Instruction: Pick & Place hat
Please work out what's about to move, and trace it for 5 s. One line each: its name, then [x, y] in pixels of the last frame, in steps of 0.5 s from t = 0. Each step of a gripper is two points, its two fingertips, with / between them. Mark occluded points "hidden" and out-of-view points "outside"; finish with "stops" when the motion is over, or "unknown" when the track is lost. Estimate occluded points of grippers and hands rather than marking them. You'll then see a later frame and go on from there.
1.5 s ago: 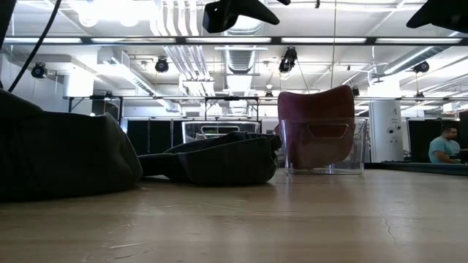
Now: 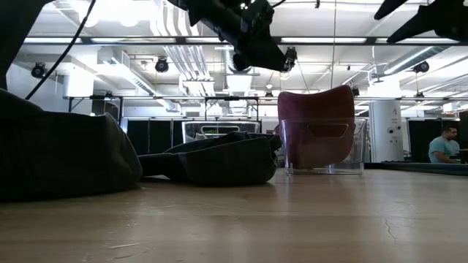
robot's left gripper: [281, 66]/[284, 59] [282, 65]/[286, 57] [285, 61]/[290, 50] [291, 53]/[297, 40] [292, 52]/[299, 38] [293, 50]/[300, 37] [293, 50]/[300, 36] [296, 46]/[303, 31] [284, 48]/[293, 36] outside [249, 4]/outside
robot's right gripper: [378, 21]/[388, 41] outside/[377, 19] outside/[376, 17] outside/[379, 15] outside/[380, 16] outside/[380, 17] outside/[380, 18] outside/[380, 18] outside/[391, 25] [371, 21]/[371, 42] [389, 20]/[385, 48]

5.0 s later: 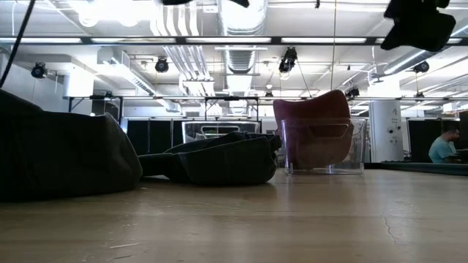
maroon baseball cap: hidden hidden hidden hidden hidden hidden [24, 126] [122, 63] [237, 11] [241, 11] [236, 7]
dark green baseball cap: [57, 148] [57, 148] [57, 148] [57, 148] [57, 145] [58, 138] [76, 127] [137, 115] [186, 116] [183, 121] [183, 121]
robot's left gripper: [249, 4]/outside [73, 28]/[51, 5] outside outside outside outside outside outside outside outside [134, 4]/outside
robot's right gripper: [389, 20]/[385, 48] [378, 3]/[372, 45] outside/[342, 46] outside/[184, 43] outside outside outside outside outside outside outside

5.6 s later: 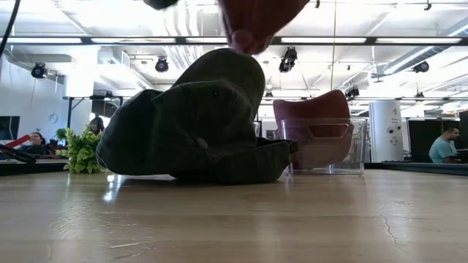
maroon baseball cap: [260, 10] [235, 13] [221, 14] [206, 15] [190, 10] [171, 6] [147, 7] [147, 5] [116, 5] [106, 5] [98, 3]

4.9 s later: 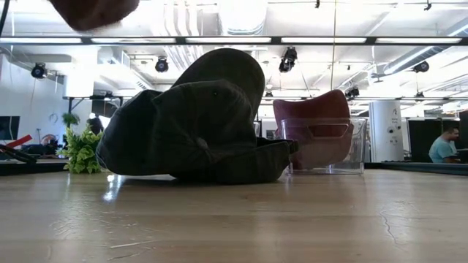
maroon baseball cap: [95, 3] [109, 3] [123, 3] [163, 3] [232, 17] [286, 55] [329, 93] [319, 93] [315, 105] [309, 121] [297, 123]
robot's right gripper: outside outside outside outside outside [299, 25]/[299, 22] [338, 80]/[338, 79] [328, 76]/[328, 76] [325, 92]/[325, 92] [313, 101]/[313, 101] [303, 110]/[303, 110]

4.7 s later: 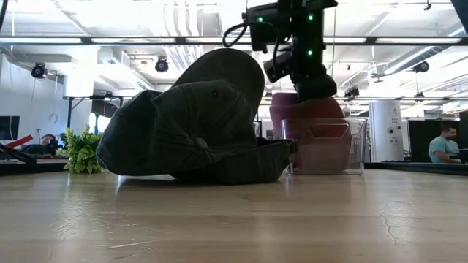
maroon baseball cap: [306, 127] [292, 121] [291, 120] [290, 124] [290, 125] [291, 125] [292, 125] [293, 124] stops
dark green baseball cap: [183, 121] [181, 122] [178, 124] [175, 127] stops
clear plastic bin: [322, 146] [311, 146] [314, 144] [315, 144] stops
robot's left gripper: outside outside outside [153, 9]/[160, 1] [240, 9]/outside [292, 70]/[304, 58] [303, 106]/[318, 95] [306, 107]/[321, 96] [291, 69]/[304, 54] [252, 37]/[265, 26] [243, 61]/[257, 53]
robot's right gripper: [307, 111]/[307, 110] [297, 108]/[297, 108] [307, 105]/[305, 103] [341, 86]/[329, 85] [318, 65]/[323, 69] [315, 109]/[316, 110] [302, 116]/[303, 119] [298, 108]/[298, 109] [300, 94]/[300, 95] [305, 125]/[305, 125] [307, 118]/[306, 125]

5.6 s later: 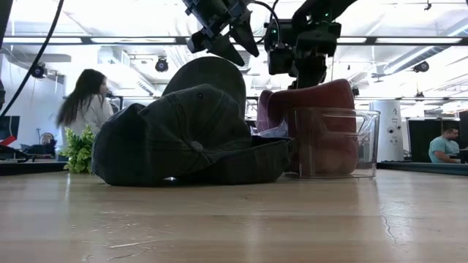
maroon baseball cap: [315, 129] [315, 129] [315, 129] [315, 129] [315, 129] [312, 133] [309, 137] stops
robot's left gripper: [243, 63]/[256, 55] [231, 67]/[242, 61] [232, 80]/[239, 72] [214, 86]/[217, 80] [197, 84]/[194, 78] [167, 71]/[163, 66] [153, 65]/[154, 58] [160, 65]/[160, 58] [166, 67]/[167, 64] [185, 70]/[187, 68] [199, 84]/[199, 82]
robot's right gripper: [299, 104]/[296, 115] [298, 83]/[293, 89] [303, 93]/[297, 100] [325, 81]/[306, 78] [322, 131]/[304, 125] [275, 144]/[275, 131] [263, 107]/[264, 98] [278, 82]/[277, 76] [261, 71]/[261, 67] [228, 62]/[234, 62] [223, 67]/[228, 68]

